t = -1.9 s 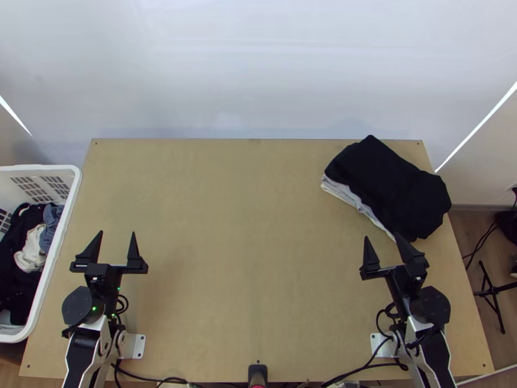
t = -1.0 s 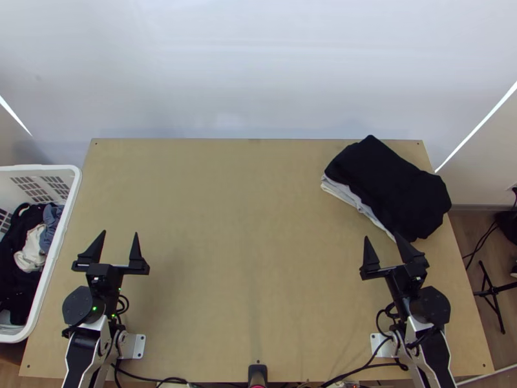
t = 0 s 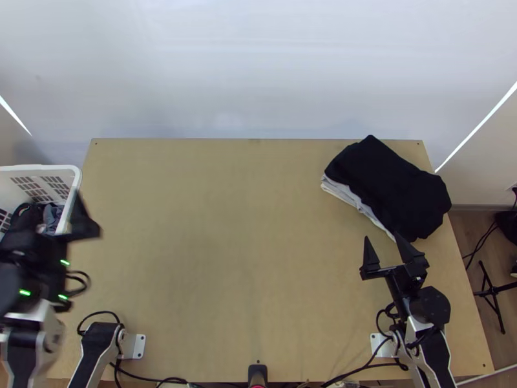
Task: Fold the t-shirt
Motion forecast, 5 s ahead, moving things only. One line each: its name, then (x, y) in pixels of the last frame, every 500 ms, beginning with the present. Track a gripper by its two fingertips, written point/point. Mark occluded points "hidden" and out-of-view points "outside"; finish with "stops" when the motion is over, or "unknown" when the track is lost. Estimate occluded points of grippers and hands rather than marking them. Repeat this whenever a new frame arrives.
black printed t-shirt: hidden (13, 291) (13, 291) (13, 291) (13, 291) (10, 283) (34, 231) (97, 183) (154, 212) (202, 224) (212, 226)
robot's left gripper: (35, 190)/(77, 184) outside outside outside outside/(16, 232) outside outside (140, 180)/(140, 180) (222, 224)/(222, 224) (268, 221)/(279, 227) (199, 156)/(228, 163)

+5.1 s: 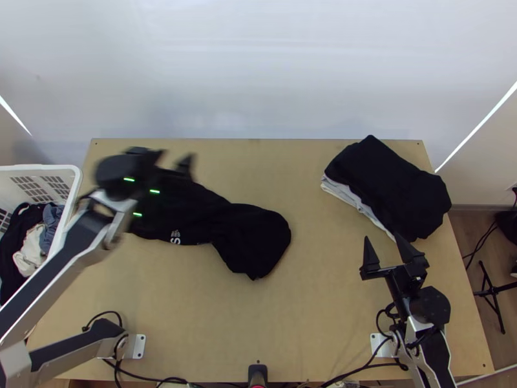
black printed t-shirt: (212, 226) (212, 226) (212, 226) (212, 226) (212, 226) (212, 225) (209, 224) (192, 219) (168, 213) (159, 210) (159, 210)
robot's left gripper: (166, 149)/(197, 153) (53, 216)/(84, 204) (54, 247)/(84, 232) (112, 236)/(141, 234) (146, 227)/(172, 231) (164, 213)/(167, 213) (145, 187)/(145, 187) (105, 163)/(105, 163) (60, 146)/(68, 141) (62, 149)/(90, 138) (71, 156)/(100, 146)
robot's right gripper: (363, 237)/(394, 232) (359, 238)/(388, 233) (350, 243)/(378, 234) (325, 221)/(354, 210) (296, 217)/(323, 215) (301, 202)/(328, 202) (281, 233)/(307, 232) (246, 251)/(273, 245) (230, 258)/(256, 249) (209, 230)/(231, 226) (199, 214)/(218, 217)

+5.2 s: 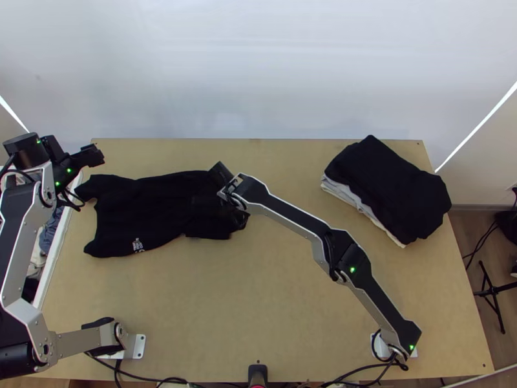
black printed t-shirt: (159, 210) (165, 209) (183, 205) (200, 203) (211, 203) (213, 203) (214, 204) (207, 183) (201, 169) (209, 185) (224, 217)
robot's left gripper: (71, 158)/(99, 148) (72, 157)/(101, 148) (74, 157)/(103, 148) (85, 168)/(115, 162) (105, 183)/(133, 180) (127, 188)/(154, 188) (151, 187)/(173, 190) (147, 156)/(147, 156) (124, 114)/(124, 114) (166, 198)/(166, 198) (212, 268)/(212, 268)
robot's right gripper: (206, 212)/(214, 214) (239, 181)/(239, 182) (283, 162)/(284, 162) (306, 156)/(306, 156) (313, 159)/(313, 160) (318, 166)/(318, 166) (311, 166)/(312, 167) (309, 155)/(309, 155) (311, 148)/(311, 148) (315, 160)/(315, 160) (320, 162)/(320, 162)

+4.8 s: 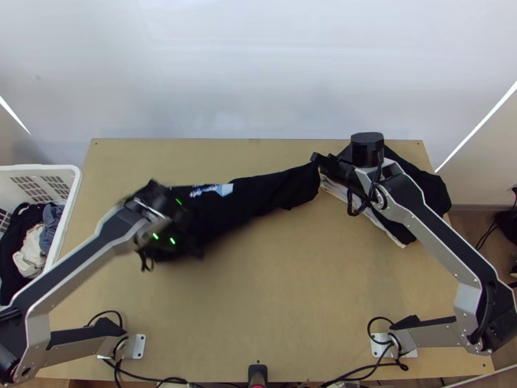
black printed t-shirt: (222, 209) (227, 230) (238, 238) (246, 240) stops
robot's left gripper: (197, 250)/(197, 250) (232, 274)/(232, 274) (272, 246)/(272, 246) (267, 210)/(288, 224) (221, 164)/(244, 167) (159, 147)/(183, 142) (140, 146)/(163, 139) (138, 145)/(161, 138) (139, 144)/(163, 137) stops
robot's right gripper: (318, 161)/(319, 161) (328, 163)/(328, 163) (318, 157)/(318, 157) (296, 144)/(321, 150) (269, 212)/(296, 202) (235, 270)/(244, 239) (222, 271)/(227, 251) (227, 276)/(232, 256) (227, 265)/(230, 254) (230, 252)/(232, 247) (229, 219)/(230, 219)

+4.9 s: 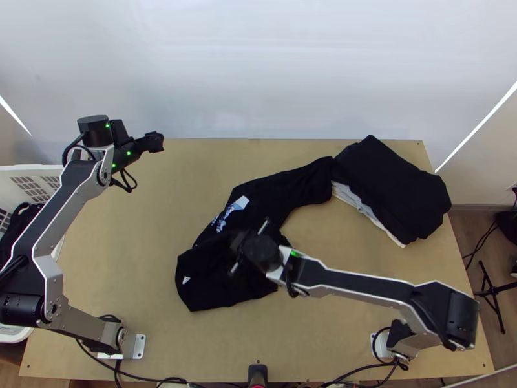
black printed t-shirt: (246, 238) (246, 241) (246, 244) (246, 251) (244, 255) (241, 252) (229, 239) (207, 235) stops
robot's left gripper: (141, 142)/(165, 136) (149, 142)/(173, 137) (170, 139)/(194, 136) (213, 147)/(234, 148) (240, 183)/(258, 191) (248, 199)/(256, 204) (205, 172)/(205, 172) (156, 211)/(156, 211) (136, 162)/(158, 164) (181, 151)/(196, 160) (200, 162)/(213, 173)
robot's right gripper: (229, 231)/(229, 230) (213, 151)/(214, 151) (154, 205)/(155, 204) (180, 296)/(181, 295) (199, 310)/(199, 309) (198, 304)/(198, 304) (204, 287)/(204, 286) (212, 269)/(212, 268) (220, 253)/(220, 252) (228, 244)/(229, 243) (230, 242)/(231, 241)

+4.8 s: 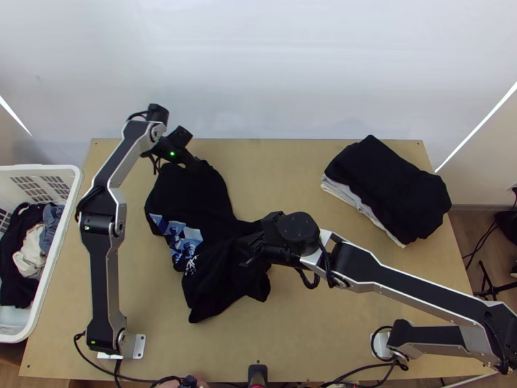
black printed t-shirt: (206, 237) (206, 229) (206, 221) (200, 211) (193, 201) (188, 193) (192, 198) (187, 200) stops
robot's left gripper: (196, 161)/(208, 172) (202, 161)/(214, 172) (187, 138)/(187, 138) (118, 92)/(118, 92) (84, 73)/(84, 73) (78, 74)/(78, 74) (80, 79)/(80, 79) (89, 83)/(89, 83) (88, 83)/(88, 83) stops
robot's right gripper: (230, 242)/(231, 242) (231, 242)/(232, 242) (246, 221)/(247, 221) (295, 168)/(295, 168) (277, 172)/(277, 172) (268, 244)/(269, 244) (264, 279)/(265, 279) (236, 300)/(248, 290) (238, 258)/(255, 254) (203, 248)/(219, 236) (186, 245)/(204, 247)

